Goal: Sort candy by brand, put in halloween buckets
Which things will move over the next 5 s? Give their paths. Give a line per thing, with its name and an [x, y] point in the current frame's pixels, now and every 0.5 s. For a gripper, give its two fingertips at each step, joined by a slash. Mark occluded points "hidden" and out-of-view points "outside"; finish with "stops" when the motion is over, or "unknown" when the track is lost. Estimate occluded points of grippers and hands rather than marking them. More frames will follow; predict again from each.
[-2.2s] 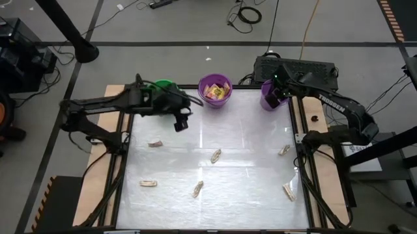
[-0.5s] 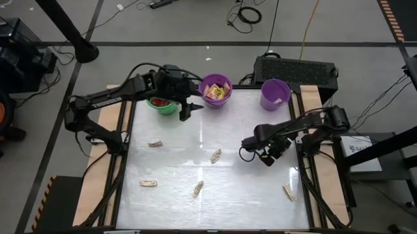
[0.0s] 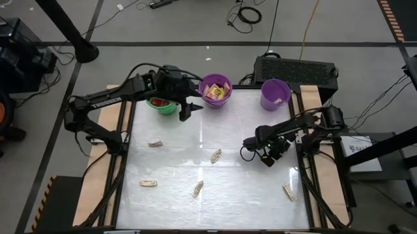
robot's left gripper: [201, 96]/[203, 108] [200, 97]/[202, 108] [200, 97]/[202, 108] [201, 99]/[202, 111] [185, 100]/[187, 112] [169, 82]/[172, 94] [163, 85]/[168, 98] [160, 115]/[163, 123] [149, 132]/[155, 140] [139, 135]/[146, 142] [140, 133]/[146, 141]
robot's right gripper: [283, 155]/[287, 151] [282, 154]/[285, 152] [284, 150]/[284, 150] [270, 112]/[270, 112] [278, 95]/[278, 95] [276, 92]/[278, 91] [259, 104]/[261, 103] [212, 125]/[212, 122] [170, 136]/[170, 134] [155, 147]/[155, 140] [159, 144]/[161, 137]

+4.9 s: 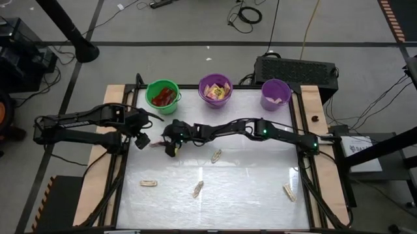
robot's left gripper: [140, 133]/[146, 141] [140, 133]/[146, 141] [140, 133]/[146, 140] [141, 135]/[147, 142] [147, 135]/[153, 142] [147, 137]/[153, 144] [147, 138]/[153, 145] [149, 134]/[154, 142] stops
robot's right gripper: [159, 143]/[161, 136] [159, 142]/[159, 139] [158, 140]/[158, 140] [162, 142]/[162, 142] [163, 144]/[163, 142] [161, 146]/[160, 136] [169, 147]/[169, 141] [168, 144]/[168, 144] [164, 139]/[167, 133] [157, 136]/[161, 130] [165, 146]/[167, 143]

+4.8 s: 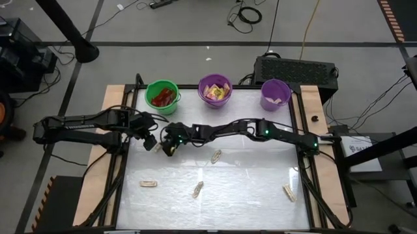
pinkish beige wrapped candy: [158, 147] [159, 146] hidden hidden hidden hidden hidden [274, 98] stops
robot's left gripper: [150, 134]/[155, 141] [150, 133]/[155, 140] [155, 121]/[160, 129] [164, 117]/[169, 124] [175, 113]/[180, 121] [180, 111]/[185, 116] [179, 113]/[185, 116] [174, 125]/[179, 131] [173, 132]/[177, 140] [173, 132]/[178, 141] [175, 129]/[180, 138]
robot's right gripper: [162, 145]/[166, 140] [163, 142]/[163, 142] [187, 123]/[187, 123] [245, 83]/[245, 83] [277, 88]/[277, 88] [275, 90]/[278, 88] [246, 108]/[249, 105] [217, 161]/[214, 155] [203, 188]/[200, 183] [196, 189]/[194, 184] [203, 186]/[200, 181]

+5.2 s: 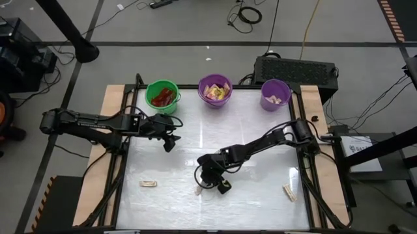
beige wrapped candy: [200, 188] [198, 185] [198, 185] [197, 183] hidden hidden [276, 100] stops
robot's right gripper: [206, 186]/[203, 181] [205, 181]/[201, 176] [204, 180]/[203, 177] [208, 172]/[208, 172] [254, 108]/[254, 108] [276, 92]/[276, 92] [277, 94]/[280, 93] [237, 119]/[239, 116] [220, 152]/[218, 148] [217, 155]/[216, 151] [220, 152]/[219, 149]

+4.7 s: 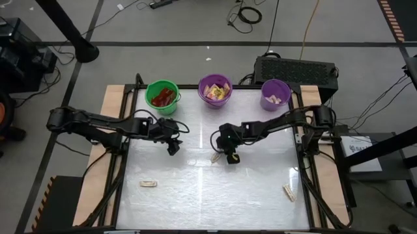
beige wrapped candy: [216, 156] [217, 154] hidden hidden [276, 98] hidden [276, 98] stops
beige wrapped candy: [289, 192] [289, 192] [289, 192] [289, 192] [289, 192] [289, 192] [289, 192] [289, 192] [289, 192] [290, 196] [272, 188]
robot's right gripper: [219, 153]/[218, 149] [221, 151]/[221, 151] [242, 123]/[242, 123] [282, 93]/[282, 93] [283, 90]/[284, 89] [263, 113]/[266, 112] [262, 161]/[266, 159] [282, 186]/[286, 185] [287, 185]/[291, 183] [284, 192]/[287, 190] [273, 186]/[273, 186]

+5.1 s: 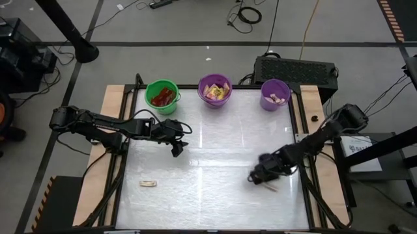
beige wrapped candy: [269, 187] hidden hidden [268, 93] stops
robot's left gripper: [184, 135]/[188, 144] [184, 136]/[188, 145] [184, 143]/[188, 151] [186, 138]/[191, 145] [177, 133]/[181, 140] [159, 138]/[164, 146] [159, 137]/[161, 148] stops
robot's right gripper: [266, 183]/[266, 183] [243, 132]/[243, 132] [265, 87]/[265, 87] [268, 86]/[268, 86] [269, 89]/[271, 88] [228, 107]/[230, 105] [184, 166]/[184, 163] [165, 178]/[165, 174] [152, 187]/[151, 178] [154, 186]/[153, 180] [156, 184]/[156, 184]

